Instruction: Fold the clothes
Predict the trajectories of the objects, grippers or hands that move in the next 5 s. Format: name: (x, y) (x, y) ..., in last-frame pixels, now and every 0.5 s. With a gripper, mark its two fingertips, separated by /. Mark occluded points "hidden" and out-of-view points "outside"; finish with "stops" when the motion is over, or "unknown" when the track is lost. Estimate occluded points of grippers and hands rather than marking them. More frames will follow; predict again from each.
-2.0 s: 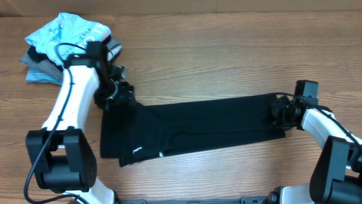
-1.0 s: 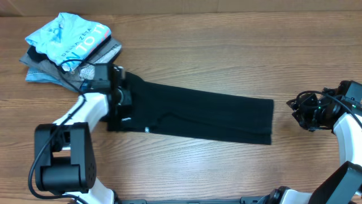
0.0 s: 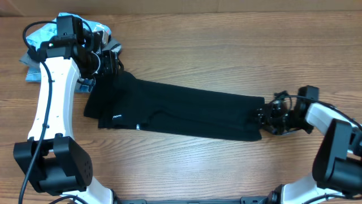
black T-shirt with white logo: (169, 109) (173, 109) (176, 109) (179, 108) (183, 107) (184, 107) (184, 107) (184, 107) (191, 107) (196, 108) (172, 110)
robot's left gripper: (108, 71)/(122, 68) (109, 74)/(123, 71) (110, 75)/(124, 71) (112, 75)/(125, 72) (114, 75)/(126, 71) (114, 75)/(126, 71) (110, 90)/(130, 85) (116, 110)/(138, 106) (145, 100)/(160, 99) (156, 104)/(158, 104) (133, 104)/(134, 104)
robot's right gripper: (247, 117)/(254, 124) (250, 124)/(250, 124) (289, 111)/(290, 111) (252, 99)/(252, 99) (210, 106)/(210, 106) (205, 103)/(212, 105) (212, 105)/(215, 106) (210, 108)/(213, 109) (211, 110)/(213, 111) (211, 111)/(214, 112) (228, 105)/(230, 107)

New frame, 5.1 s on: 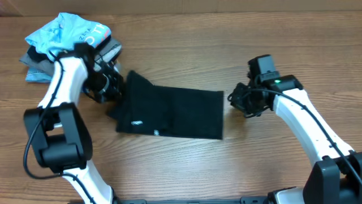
black T-shirt with white logo: (166, 110) (175, 110) (183, 110) (183, 110) (183, 110) (183, 110) (183, 110) (186, 108) (199, 101) (208, 96) (209, 96)
robot's left gripper: (128, 96)/(128, 96) (162, 85)/(162, 85) (179, 105)/(196, 107) (150, 85)/(166, 85) (154, 115)/(159, 116) (144, 114)/(155, 114) (148, 82)/(161, 83) (156, 71)/(173, 75) (165, 84)/(174, 86) (160, 87)/(174, 89) (175, 85)/(189, 89)
robot's right gripper: (232, 104)/(235, 105) (237, 102)/(240, 104) (237, 104)/(240, 105) (223, 105)/(234, 108) (197, 124)/(200, 125) (203, 131)/(206, 132) (202, 109)/(207, 110) (186, 117)/(189, 119) (200, 131)/(200, 131) (243, 92)/(247, 95) (215, 107)/(218, 108)

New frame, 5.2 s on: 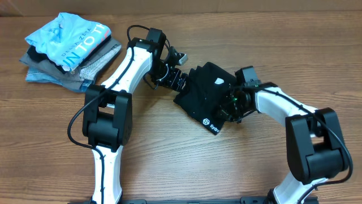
black T-shirt with white logo: (209, 96) (212, 99) (204, 94) (155, 58) (105, 22) (81, 20) (69, 24) (76, 20) (72, 30) stops
robot's left gripper: (174, 86)/(189, 89) (185, 91)/(200, 94) (203, 102)/(207, 102) (193, 96)/(194, 95) (97, 5)/(97, 4) (52, 16)/(53, 15) (59, 13)/(60, 13) (66, 15)/(67, 14) (35, 46)/(44, 32) (25, 38)/(44, 31) (43, 104)/(87, 100)
robot's right gripper: (212, 114)/(215, 116) (219, 119)/(220, 121) (219, 120)/(221, 121) (231, 119)/(234, 120) (235, 104)/(238, 105) (236, 107)/(238, 108) (237, 108)/(239, 109) (237, 108)/(239, 109) (237, 111)/(239, 112) (238, 99)/(242, 101) (260, 99)/(290, 98)

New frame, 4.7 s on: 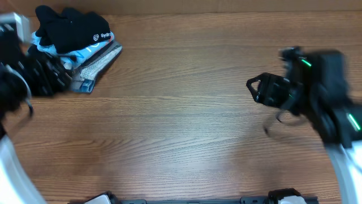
robot's left gripper: (46, 63)/(75, 60) (36, 116)/(83, 110) (34, 118)/(81, 110) (34, 118)/(80, 110) (34, 118)/(80, 110) (34, 118)/(80, 110) (26, 121)/(74, 110) (25, 121)/(72, 110) (11, 87)/(66, 82) (36, 95)/(83, 90) (63, 120)/(102, 116)
robot's right gripper: (248, 84)/(263, 88) (261, 103)/(291, 102) (260, 109)/(290, 109) (266, 105)/(301, 99) (255, 116)/(285, 111) (250, 118)/(279, 114) stops

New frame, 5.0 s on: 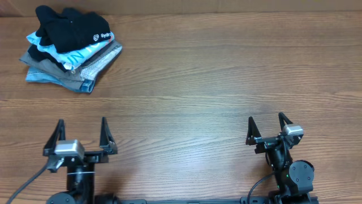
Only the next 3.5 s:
robot's left gripper: (63, 120)/(102, 116) (76, 113)/(111, 111) (90, 121)/(120, 119) stops

